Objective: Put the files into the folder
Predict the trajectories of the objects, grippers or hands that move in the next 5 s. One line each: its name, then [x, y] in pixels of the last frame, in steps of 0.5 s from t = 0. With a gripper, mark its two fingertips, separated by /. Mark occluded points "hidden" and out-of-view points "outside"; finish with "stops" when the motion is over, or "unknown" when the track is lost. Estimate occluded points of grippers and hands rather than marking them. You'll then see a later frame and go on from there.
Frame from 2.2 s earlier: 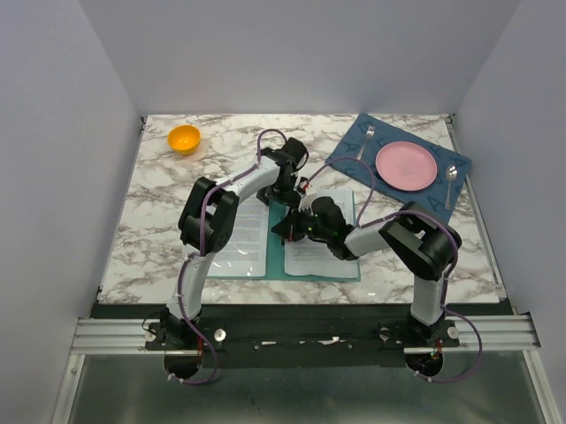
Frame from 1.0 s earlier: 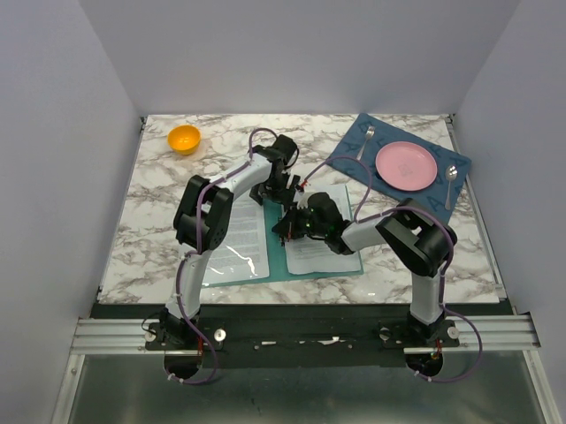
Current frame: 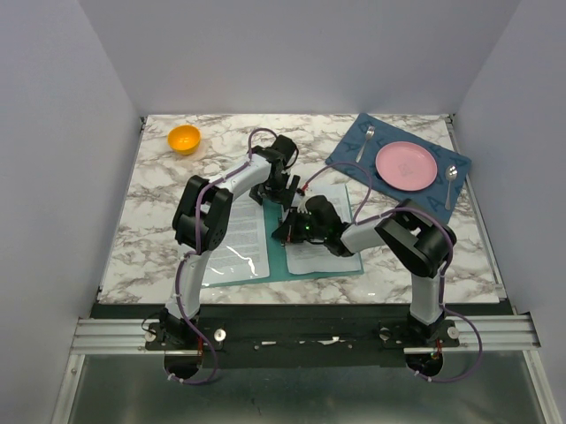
robot's left gripper: [260, 203]/[283, 210] [260, 203]/[283, 209] [259, 202]/[282, 209] [258, 201]/[281, 209] [259, 182]/[283, 191] [211, 183]/[237, 191] [185, 216]/[211, 221] [184, 227]/[210, 234] [183, 224]/[209, 233] [181, 223]/[207, 232] [178, 221]/[204, 231]
robot's right gripper: [276, 236]/[276, 236] [276, 238]/[276, 238] [276, 241]/[276, 241] [276, 240]/[276, 240] [274, 227]/[279, 228] [272, 217]/[278, 216] [279, 233]/[284, 231] [278, 232]/[283, 231] [276, 231]/[279, 230] [278, 230]/[281, 230] [289, 230]/[291, 230]

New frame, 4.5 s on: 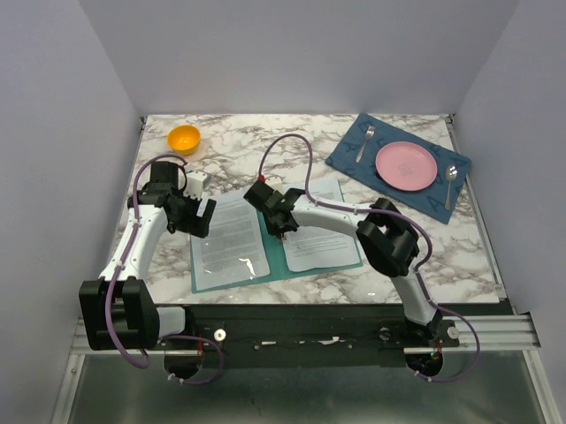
teal folder with printed sheets: [271, 234] [280, 232] [281, 228] [275, 226] [270, 225] [270, 228] [268, 229] [255, 230] [253, 230] [259, 230] [272, 232]
robot's left gripper: [181, 223]/[207, 232] [178, 221]/[204, 230] [179, 216]/[203, 222] [182, 221]/[203, 223] [191, 222]/[209, 222] [192, 220]/[210, 219] [194, 214]/[209, 211] [195, 206]/[208, 202] [191, 188]/[202, 186] [203, 189]/[214, 187] [237, 186]/[249, 187]
robot's right gripper: [278, 230]/[280, 230] [288, 230]/[290, 230] [291, 222]/[293, 222] [286, 218]/[288, 219] [282, 215]/[284, 216] [282, 221]/[284, 222] [279, 233]/[280, 234] [255, 235]/[257, 235] [248, 235]/[260, 235] [265, 236]/[274, 237] [265, 240]/[268, 241]

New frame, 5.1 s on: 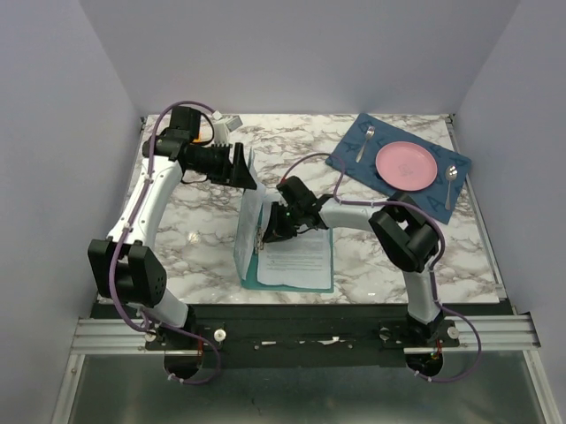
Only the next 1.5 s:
teal folder with printed sheets: [275, 232] [285, 236] [291, 240] [293, 244]
robot's left gripper: [244, 184]/[257, 185] [269, 184]/[285, 188] [297, 205]/[314, 216] [277, 191]/[296, 210]
robot's right gripper: [263, 241]/[266, 241] [301, 208]/[307, 210] [341, 227]/[348, 229] [350, 229]/[357, 231]

